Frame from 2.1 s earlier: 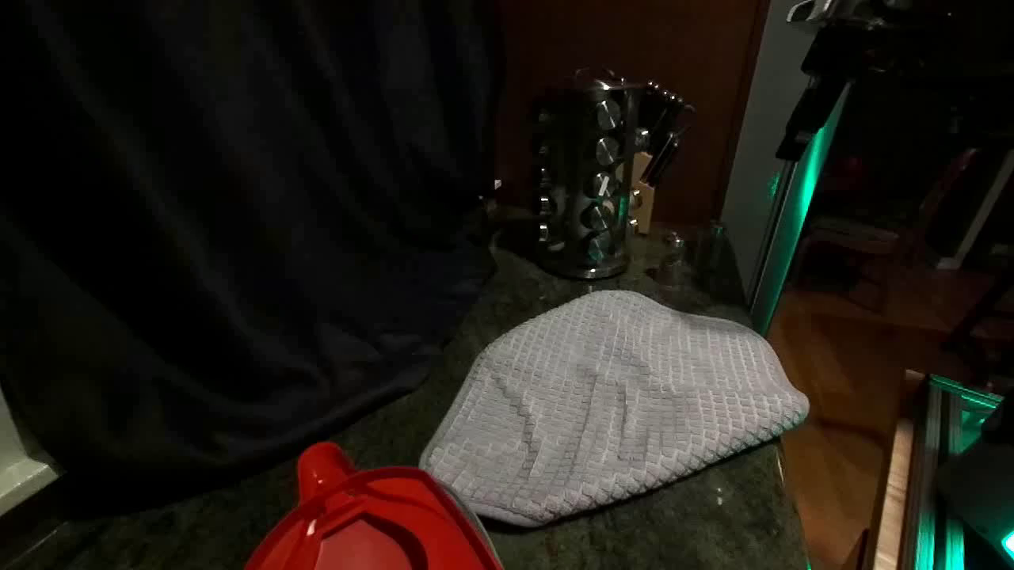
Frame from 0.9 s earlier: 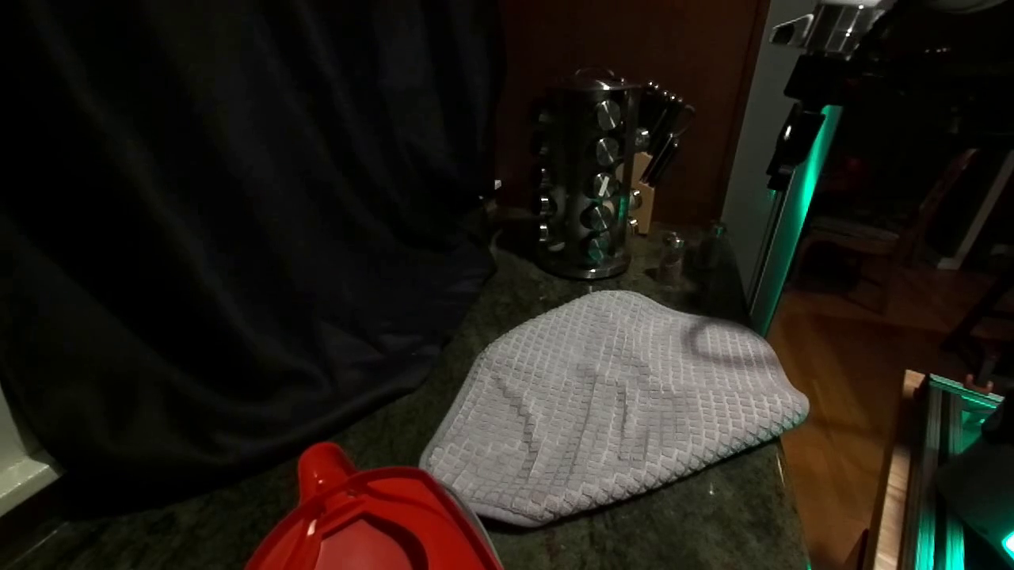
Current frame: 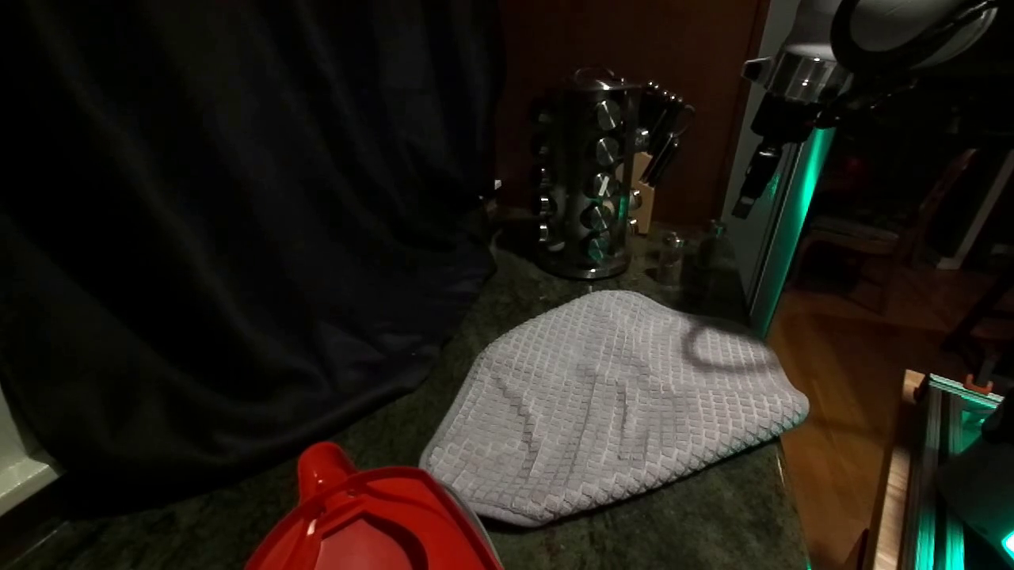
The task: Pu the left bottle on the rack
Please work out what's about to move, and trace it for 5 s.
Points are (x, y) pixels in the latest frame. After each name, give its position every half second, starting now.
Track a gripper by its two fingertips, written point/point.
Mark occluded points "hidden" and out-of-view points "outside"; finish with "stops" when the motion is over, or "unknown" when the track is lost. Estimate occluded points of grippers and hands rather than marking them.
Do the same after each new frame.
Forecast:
robot gripper: (740, 215)/(741, 199) (725, 227)/(730, 210) (703, 234)/(712, 216) (687, 237)/(699, 220) (679, 242)/(693, 224) (678, 248)/(690, 229) (677, 253)/(688, 234) (674, 253)/(683, 236) (669, 245)/(677, 238) (667, 250)/(673, 242) (675, 244)/(682, 238)

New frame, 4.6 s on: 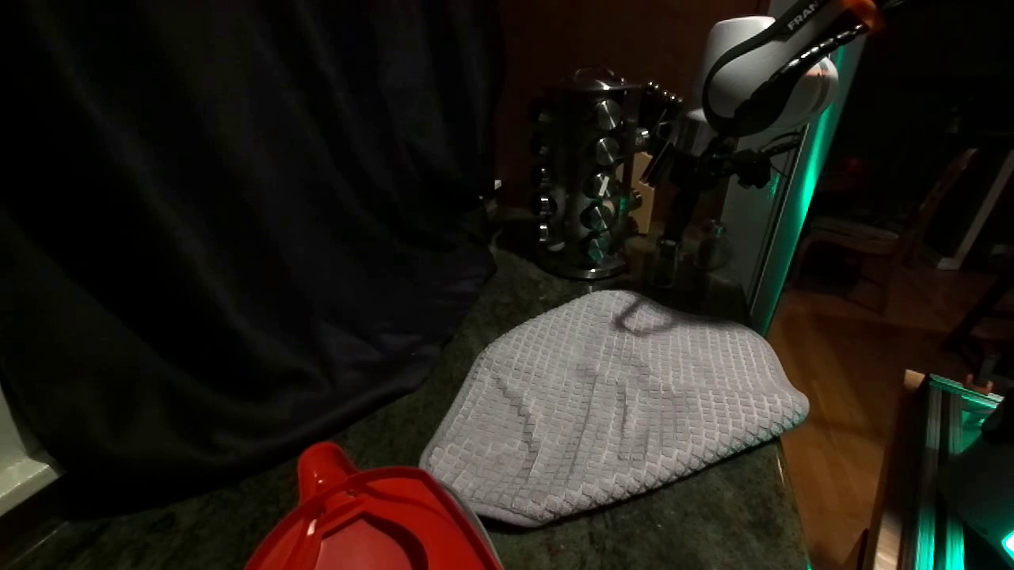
glass spice bottle with silver cap: (665, 263) (676, 255) (714, 229) (724, 212) (730, 198) (723, 189) (707, 179) (689, 171) (675, 167) stops
robot gripper: (667, 250)/(673, 242) (677, 243)/(684, 236) (718, 216)/(723, 210) (731, 198)/(733, 192) (739, 183)/(738, 176) (732, 172)/(731, 165) (719, 162)/(715, 156) (703, 157)/(697, 151) (692, 156)/(686, 149) stops

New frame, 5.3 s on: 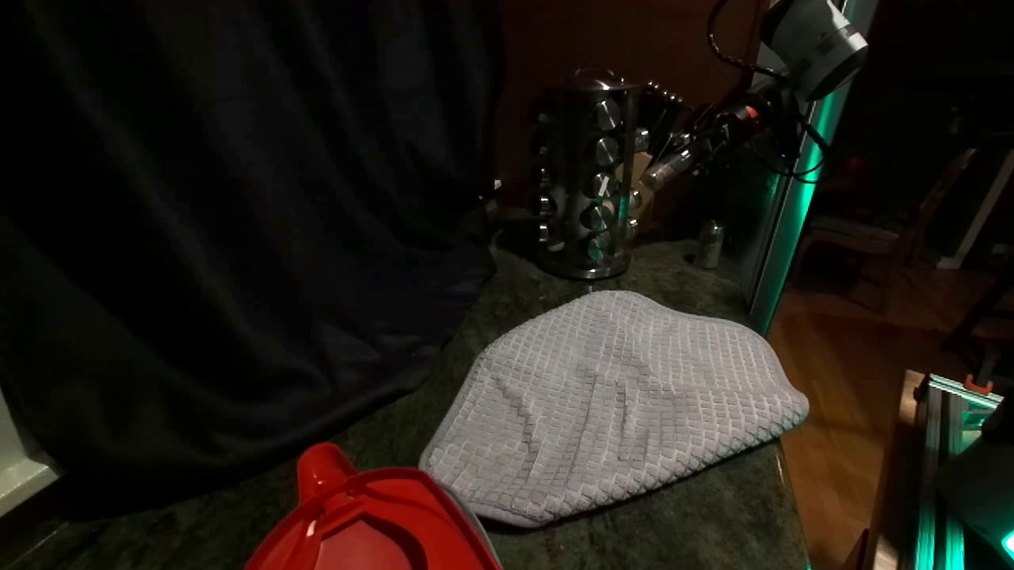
glass spice bottle with silver cap: (669, 168) (666, 166) (663, 165) (660, 166) (658, 166) (656, 166) stops
robot gripper: (686, 161)/(681, 154) (682, 161)/(678, 154) (679, 162)/(674, 154) (676, 164)/(672, 156) (674, 165)/(671, 157) (673, 165)/(670, 157) stops

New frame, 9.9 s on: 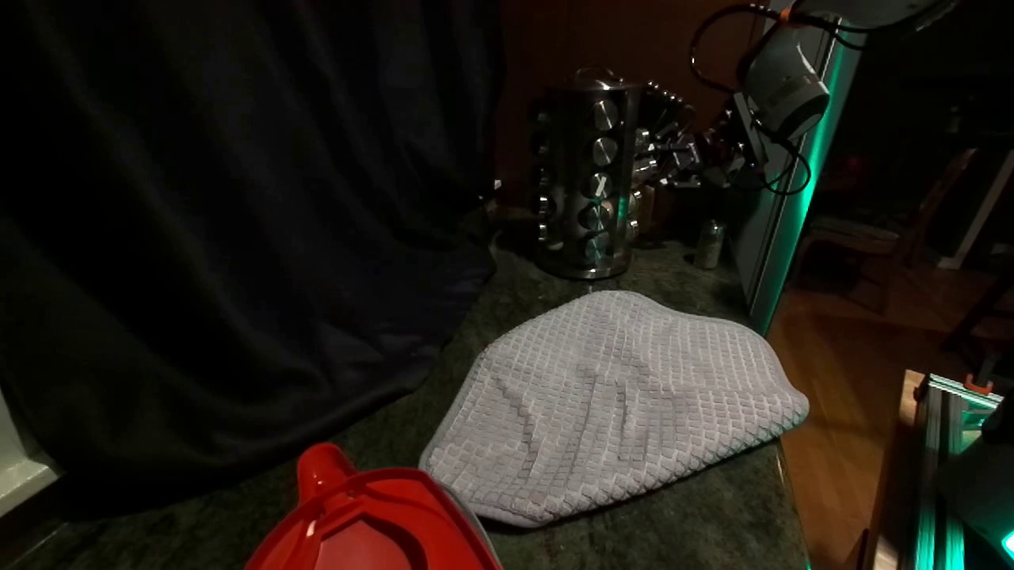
robot gripper: (653, 169)/(650, 161) (648, 171)/(645, 163) (646, 171)/(643, 163) (647, 171)/(644, 163) (648, 170)/(645, 161) (650, 177)/(642, 154) (653, 183)/(640, 147) (654, 187)/(639, 140) stops

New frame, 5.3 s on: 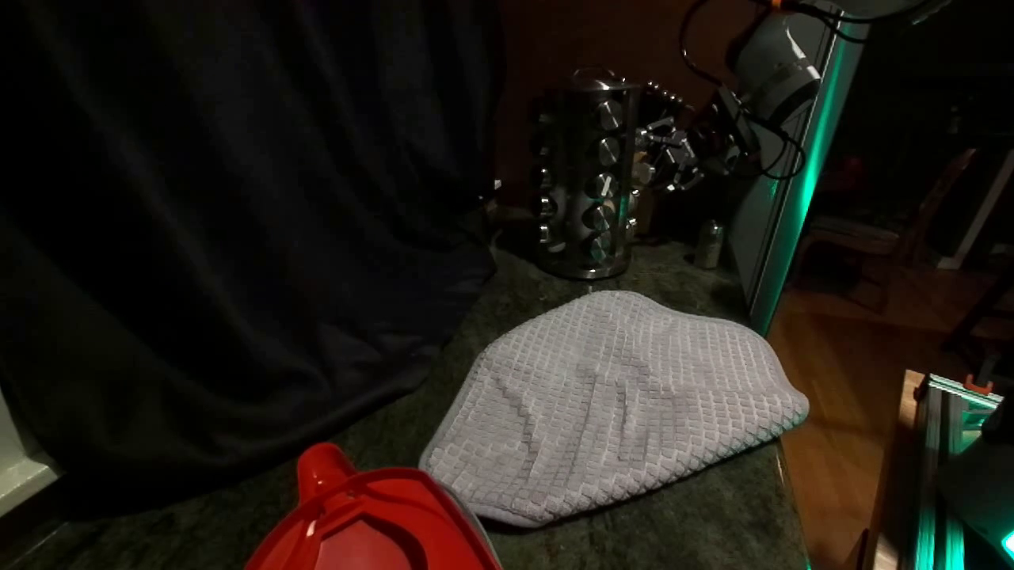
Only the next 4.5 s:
robot gripper: (650, 184)/(637, 135) (647, 181)/(637, 139) (645, 179)/(637, 143) (644, 177)/(637, 148) (644, 174)/(639, 154) (644, 173)/(640, 159) stops

